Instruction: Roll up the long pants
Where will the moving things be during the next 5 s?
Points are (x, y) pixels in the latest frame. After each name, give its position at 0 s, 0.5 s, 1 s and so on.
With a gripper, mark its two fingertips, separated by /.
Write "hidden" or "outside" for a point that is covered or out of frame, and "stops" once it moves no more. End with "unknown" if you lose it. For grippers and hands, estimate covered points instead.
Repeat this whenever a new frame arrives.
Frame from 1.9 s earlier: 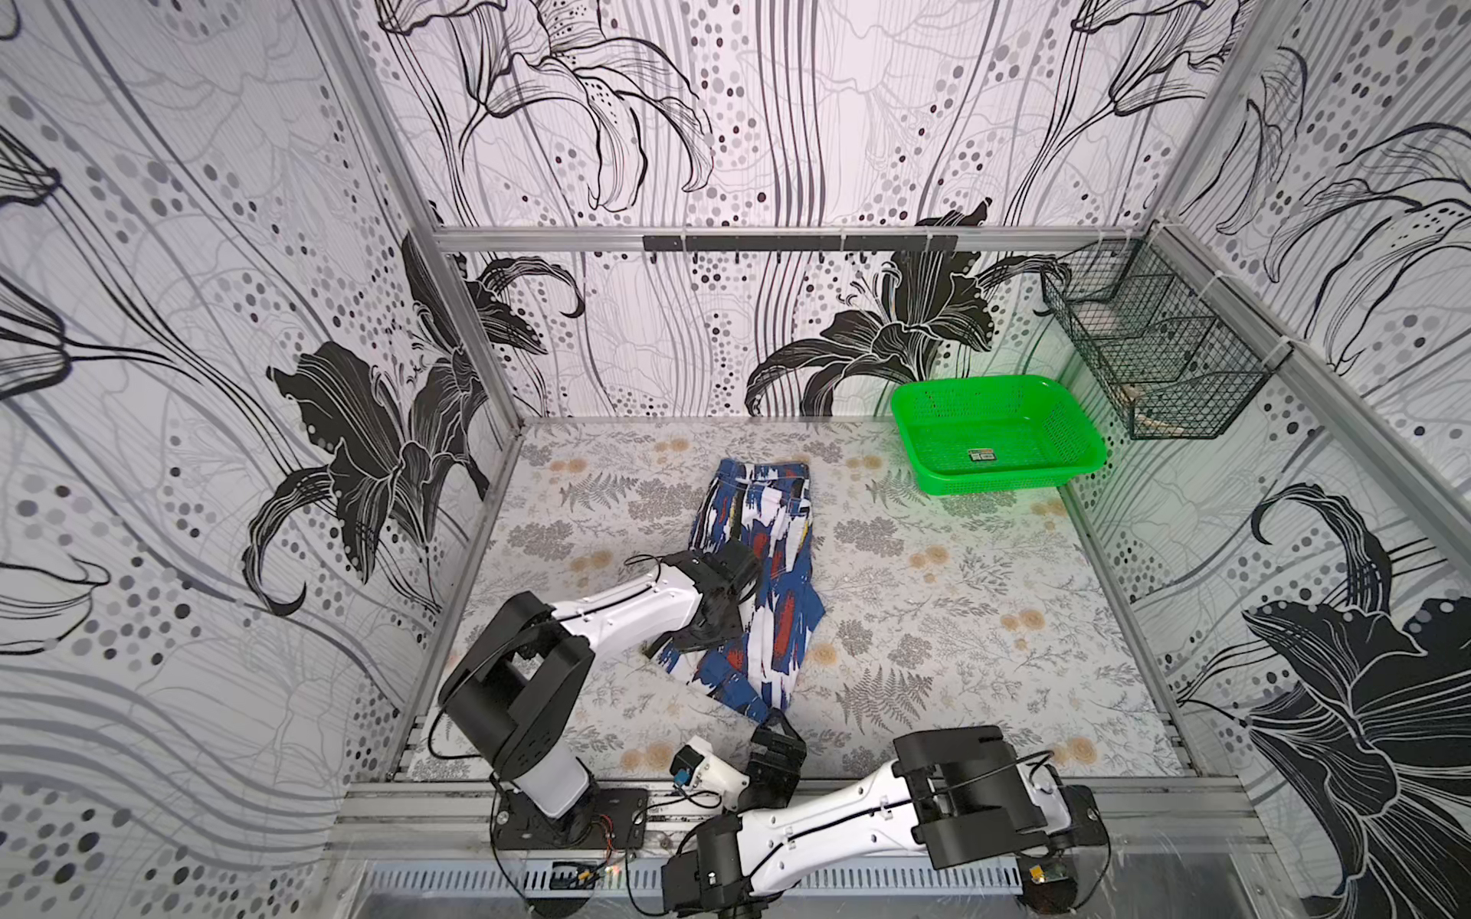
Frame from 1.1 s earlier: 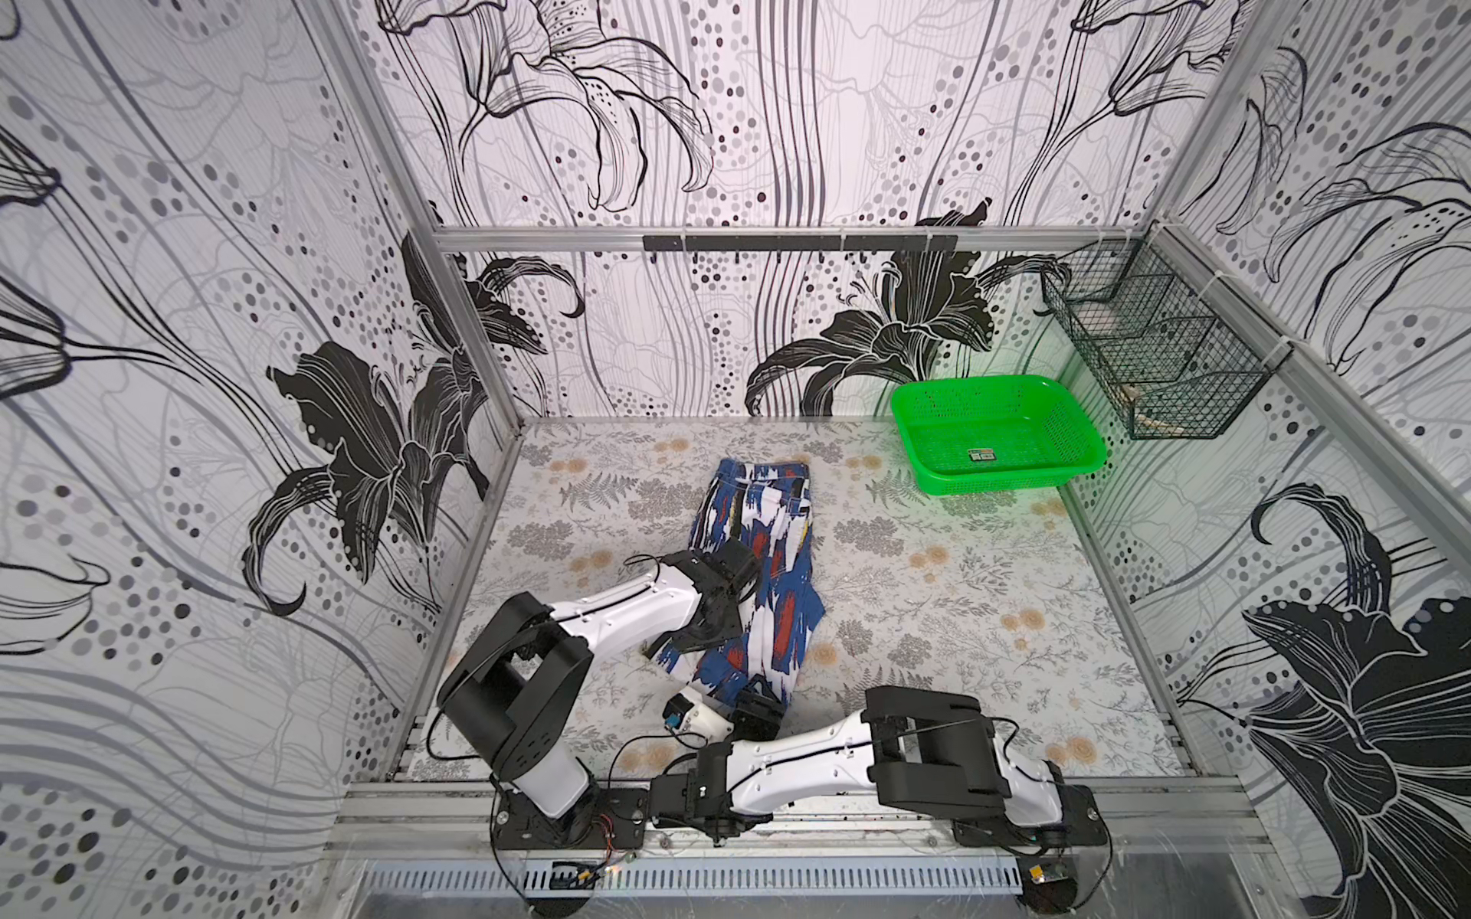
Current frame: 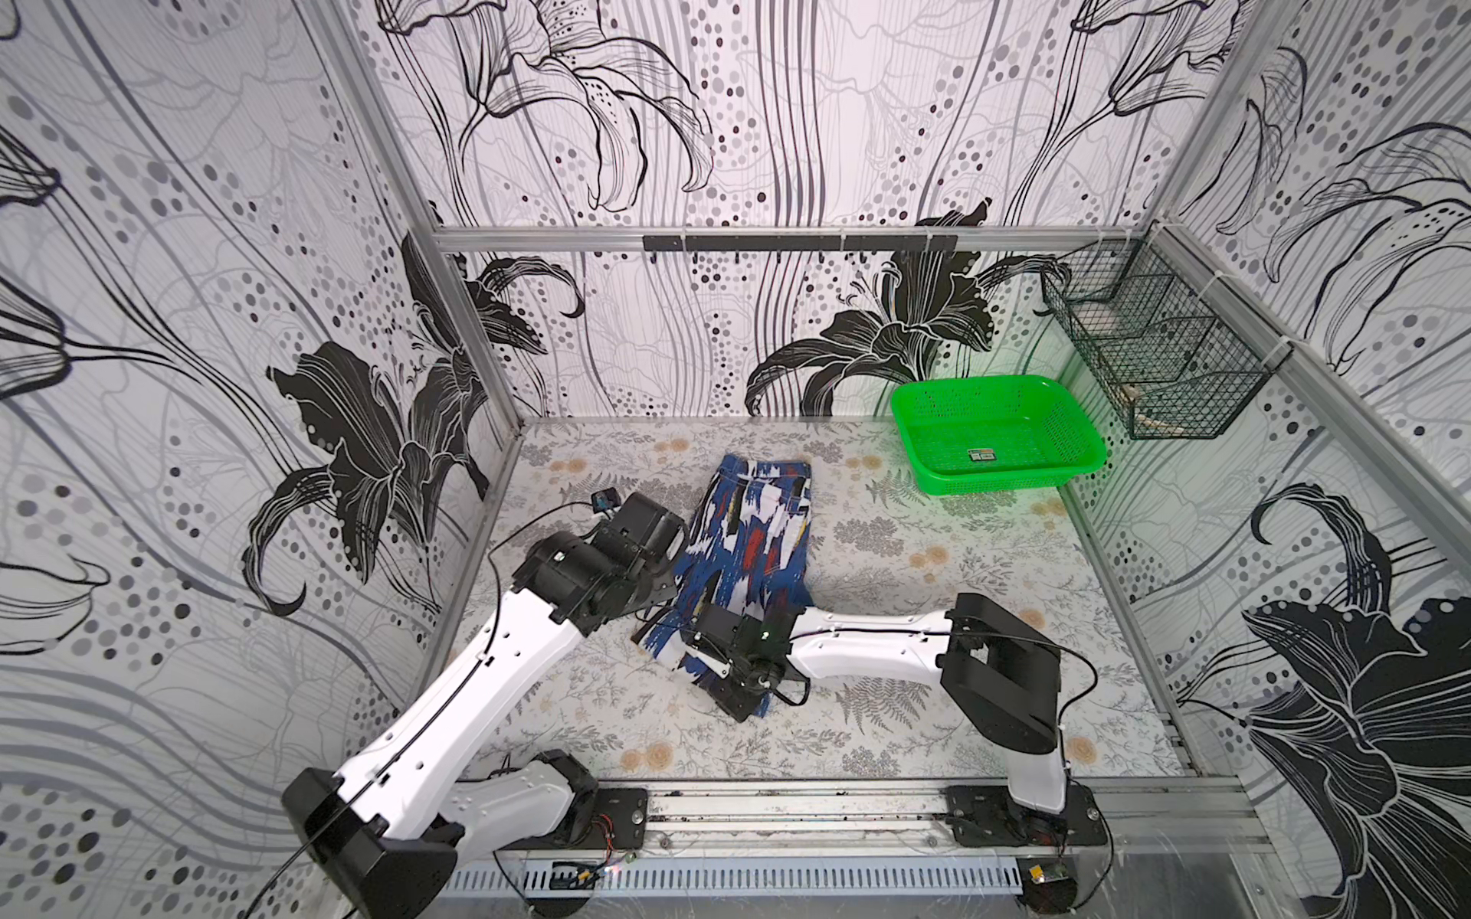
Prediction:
blue patterned long pants: (742, 584) (736, 592) (743, 577) (745, 577) (746, 577) (762, 572) (776, 565) (779, 563) (780, 558) (781, 549) (774, 574)
robot's left gripper: (643, 582)/(644, 582) (631, 622)/(632, 622) (648, 637)/(650, 637) (679, 634)/(680, 634) (681, 641)/(683, 641) (687, 643)/(688, 643) (737, 633)/(738, 633) (737, 633)/(738, 633) (741, 628)/(742, 628) (742, 621)/(743, 621) (702, 591)/(703, 591)
robot's right gripper: (726, 704)/(735, 694) (708, 711)/(717, 710) (711, 671)/(719, 676) (711, 672)/(719, 677) (721, 654)/(753, 659) (769, 697)/(810, 644) (776, 715)/(799, 660) (765, 706)/(776, 659) (767, 657)/(775, 630) (780, 647)/(784, 637) (774, 660)/(777, 653)

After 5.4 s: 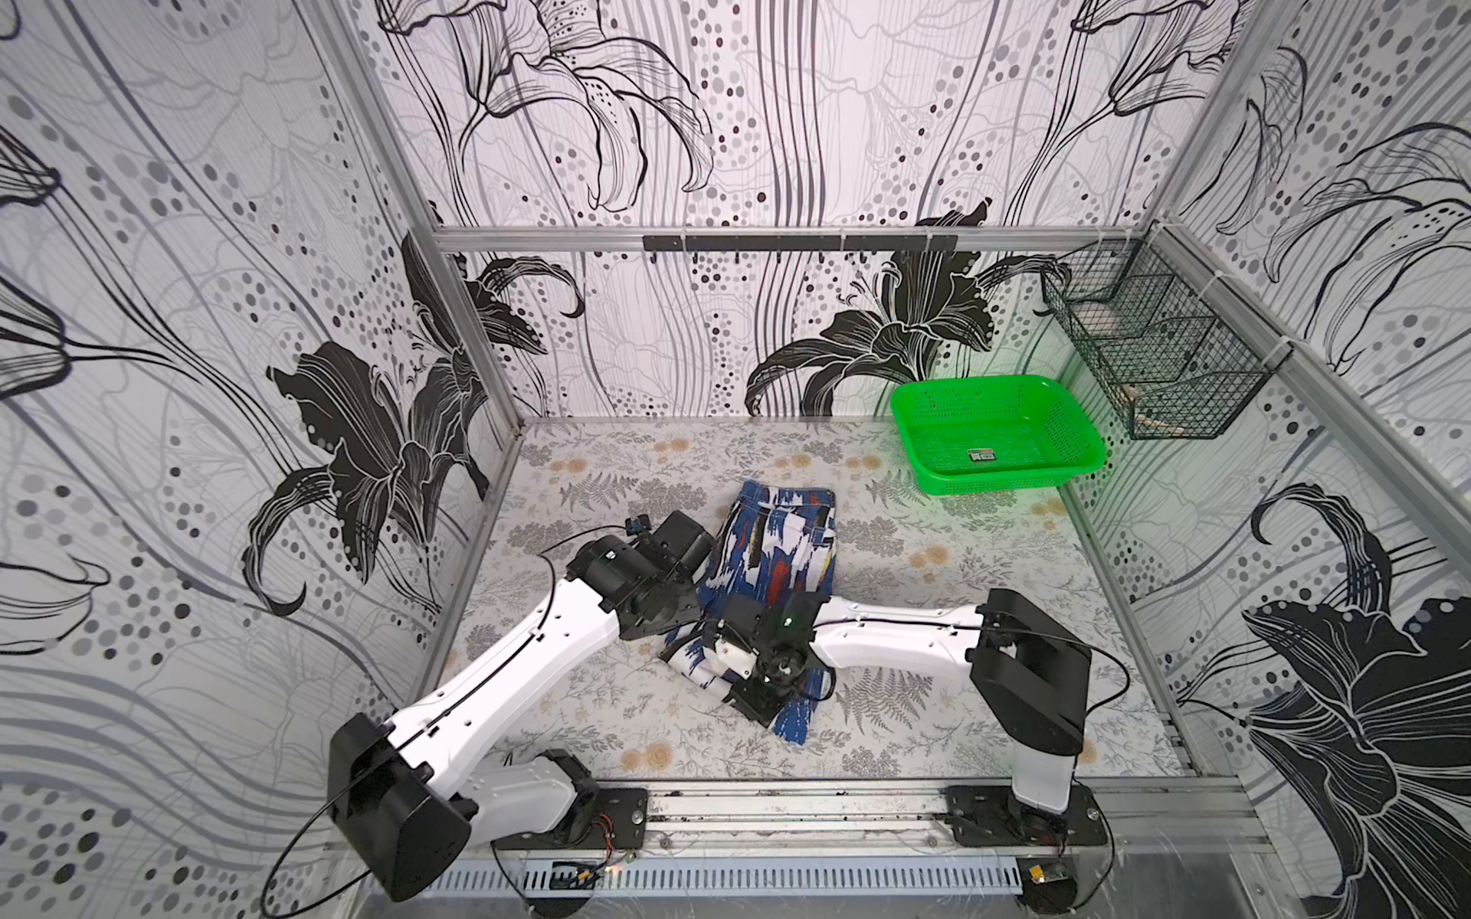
blue patterned long pants: (765, 604) (767, 597) (768, 595) (768, 593) (768, 593) (770, 590) (770, 584) (770, 575) (769, 604) (773, 613) (789, 602)
robot's left gripper: (664, 610)/(666, 610) (660, 628)/(662, 627) (699, 624)/(700, 624) (710, 623)/(712, 622) (713, 620)/(714, 619) (712, 617)/(713, 617) (714, 613)/(716, 612) (709, 609)/(710, 609) (666, 589)/(668, 589) (662, 601)/(663, 601) (678, 605)/(679, 604)
robot's right gripper: (749, 716)/(753, 710) (744, 674)/(749, 675) (740, 674)/(744, 676) (746, 661)/(765, 664) (759, 695)/(786, 653) (740, 735)/(750, 676) (758, 684)/(764, 661) (764, 671)/(766, 664) (742, 719)/(746, 711) (745, 693)/(750, 691) (759, 668)/(763, 670)

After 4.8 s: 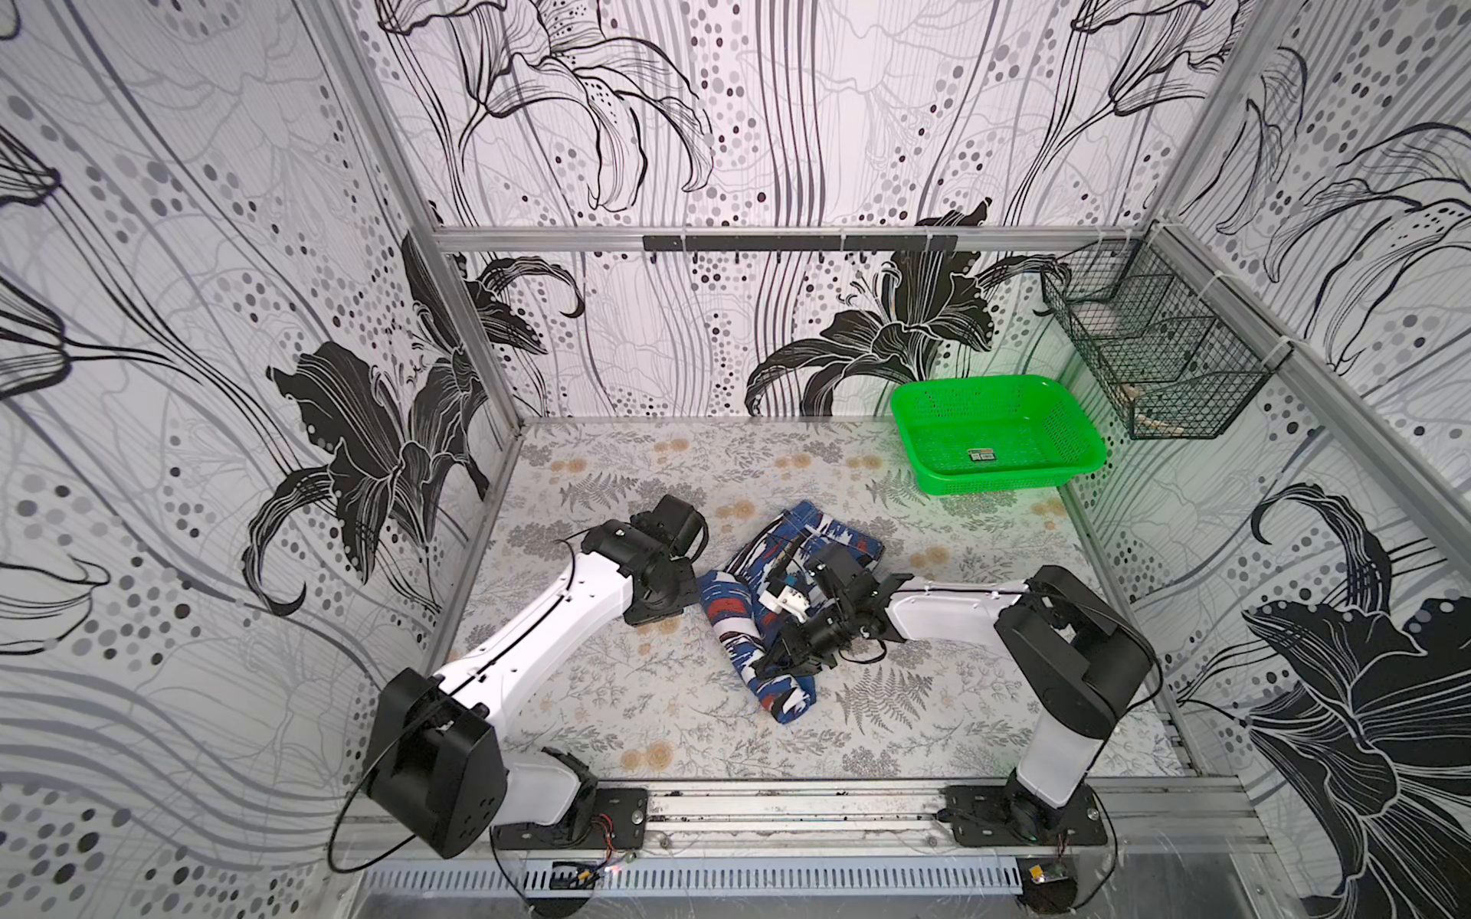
blue patterned long pants: (784, 604) (797, 599) (806, 596) (814, 594) (823, 590) (825, 589) (825, 581) (816, 592) (803, 616) stops
robot's left gripper: (670, 604)/(671, 604) (710, 597)/(711, 597) (739, 592)/(741, 592) (753, 589)/(754, 589) (754, 588)/(755, 588) (754, 588)/(755, 588) (755, 586)/(756, 586) (728, 567)/(729, 567) (687, 592)/(688, 592) (708, 595)/(709, 595) (764, 569)/(765, 569)
robot's right gripper: (758, 675)/(762, 676) (756, 662)/(760, 665) (770, 659)/(774, 663) (781, 650)/(798, 655) (762, 696)/(801, 639) (769, 691)/(781, 647) (807, 663)/(811, 646) (804, 673)/(809, 663) (772, 695)/(781, 687) (784, 674)/(792, 674) (783, 668)/(790, 671)

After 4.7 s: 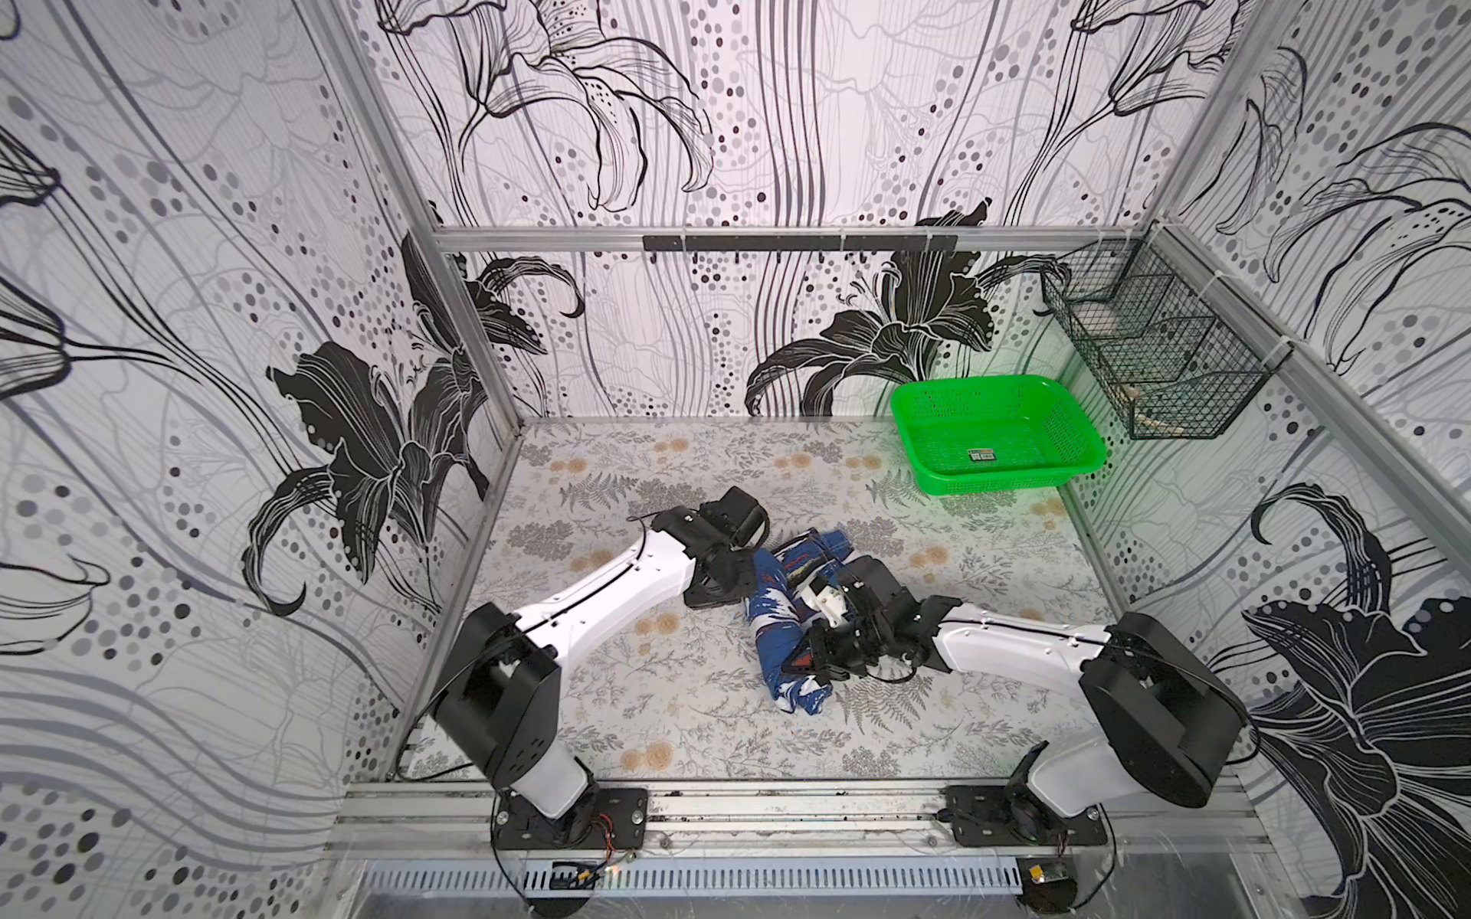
robot's left gripper: (729, 592)/(730, 592) (771, 572)/(772, 572) (771, 571)/(772, 571) (755, 576)/(757, 576) (760, 582)/(761, 582) stops
robot's right gripper: (784, 670)/(792, 672) (783, 667)/(791, 671) (784, 668)/(791, 671) (784, 668)/(791, 672) (785, 668)/(792, 671) (800, 654)/(842, 655) (769, 699)/(809, 643) (754, 691)/(774, 642) (794, 658)/(816, 619) (810, 640)/(827, 610) (826, 637)/(829, 631)

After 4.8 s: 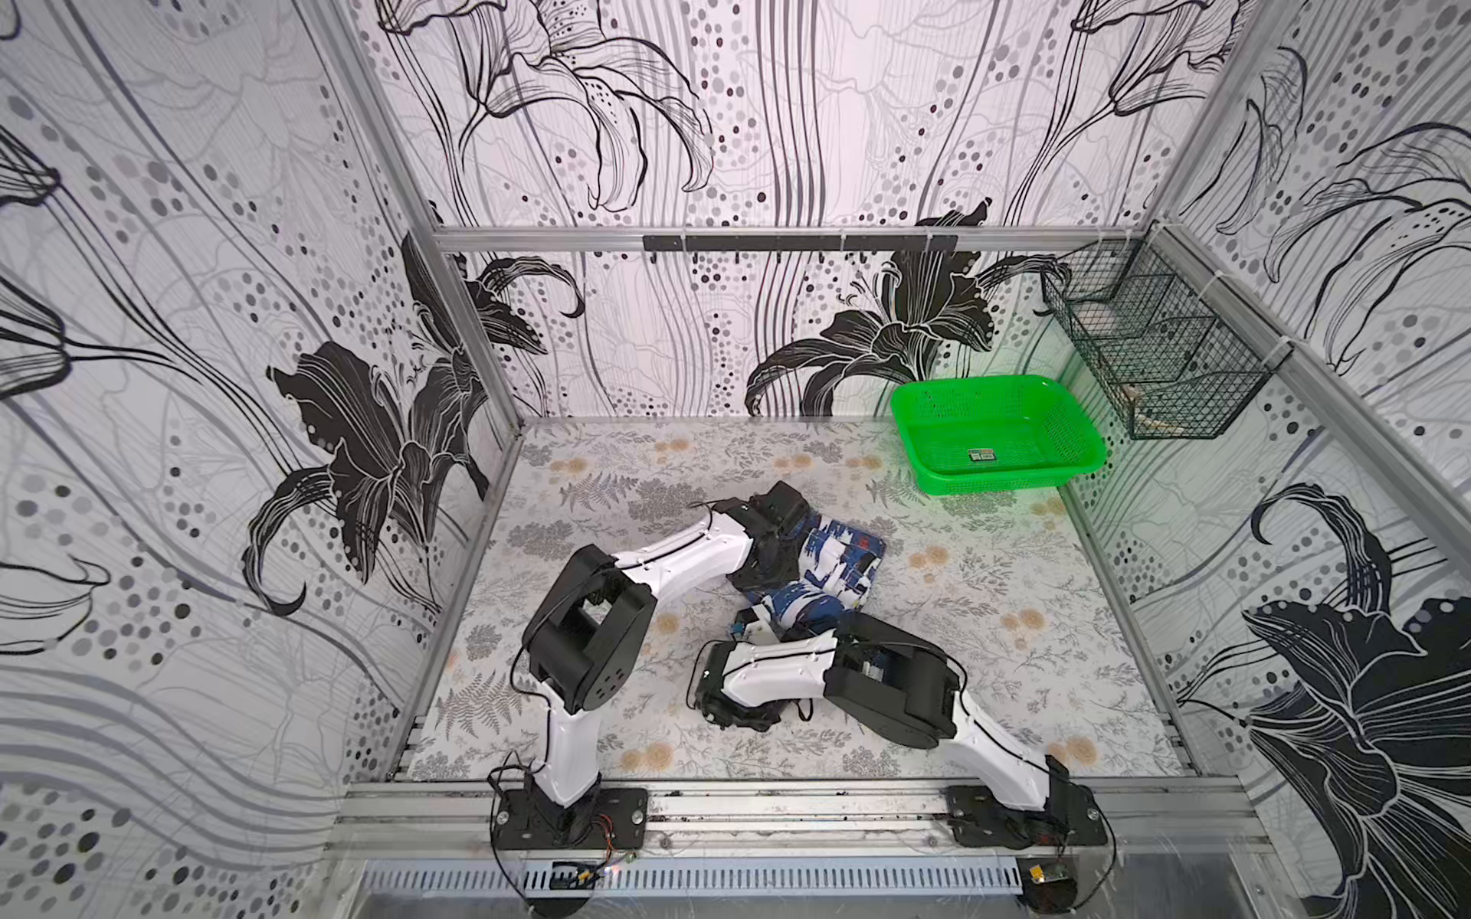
blue patterned long pants: (814, 584) (795, 609) (770, 631) (747, 639) (745, 636) (744, 636) (742, 636) (742, 633) (747, 625) stops
robot's left gripper: (771, 579)/(772, 578) (751, 574)/(752, 573) (688, 552)/(689, 552) (675, 580)/(677, 580) (698, 587)/(699, 587) (711, 593)/(712, 593) (719, 590)/(720, 590) stops
robot's right gripper: (825, 638)/(833, 620) (818, 651)/(824, 642) (762, 693)/(770, 685) (735, 677)/(743, 675) (730, 672)/(738, 673) (733, 670)/(741, 671) (733, 688)/(777, 636) (703, 710)/(721, 655) (734, 672)/(758, 626) (743, 665)/(767, 620) (755, 645)/(764, 630)

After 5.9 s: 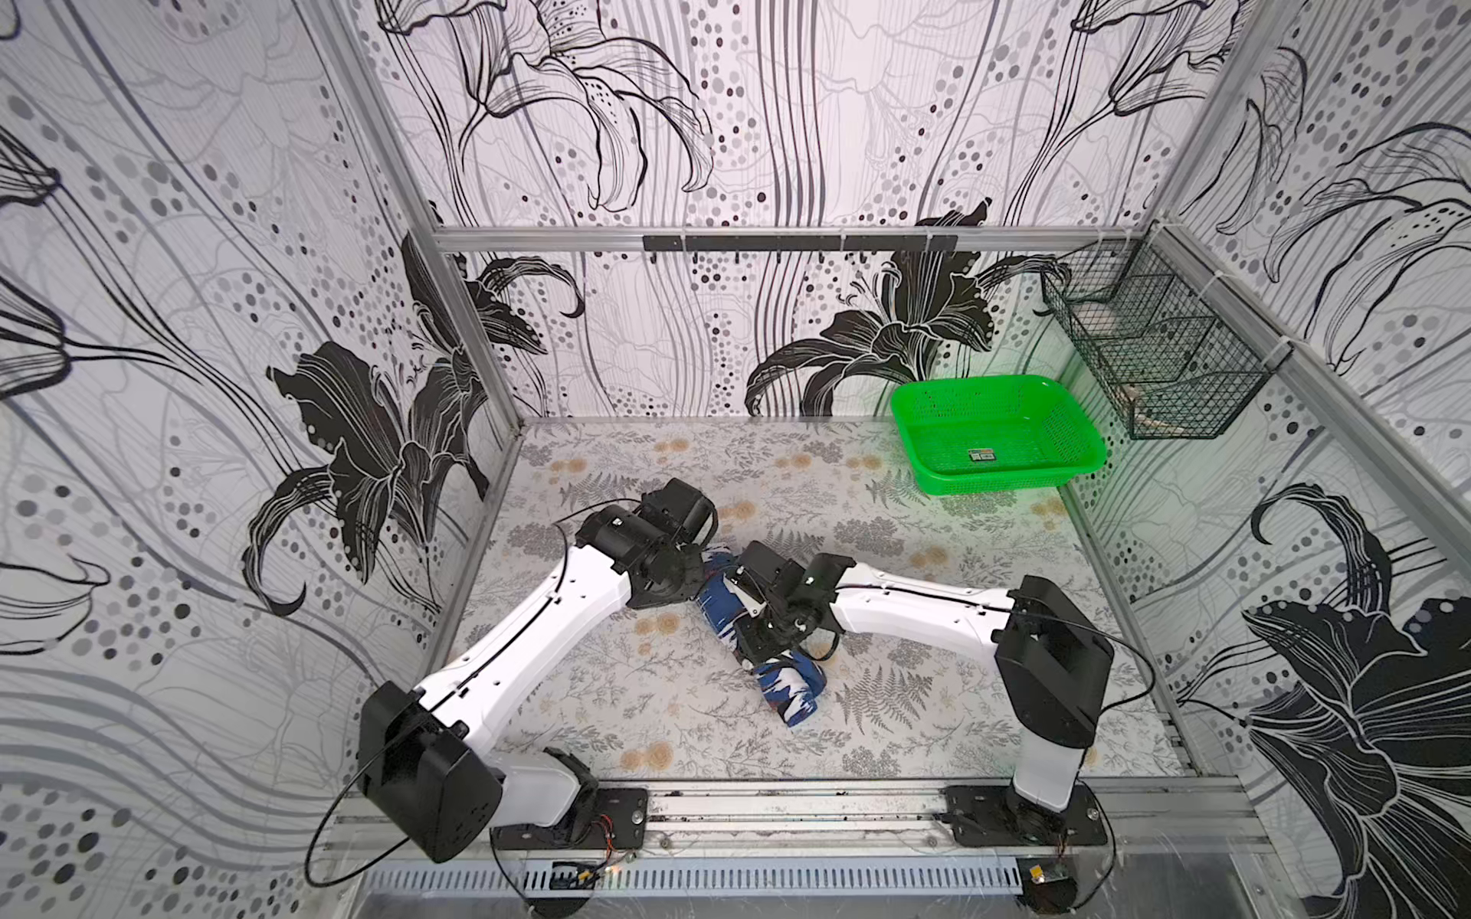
blue patterned long pants: (761, 636) (745, 646) (742, 648) (742, 648) (743, 647) (749, 646) (752, 644) (750, 632) (757, 610) (794, 583) (821, 563)
robot's left gripper: (675, 587)/(677, 587) (693, 591)/(694, 591) (697, 593)/(698, 593) (702, 597)/(703, 596) (712, 595)/(713, 595) (704, 605)/(705, 604) (701, 608)/(702, 607) (700, 595)/(701, 595) (696, 582)/(698, 582) (678, 548)/(679, 547) (656, 585)/(658, 584)
robot's right gripper: (740, 654)/(758, 644) (722, 658)/(740, 651) (723, 657)/(741, 651) (726, 657)/(745, 651) (743, 664)/(792, 633) (738, 684)/(775, 629) (725, 686)/(762, 633) (728, 673)/(763, 623) (740, 642)/(750, 629) (767, 613)/(783, 604) (826, 551)/(845, 550)

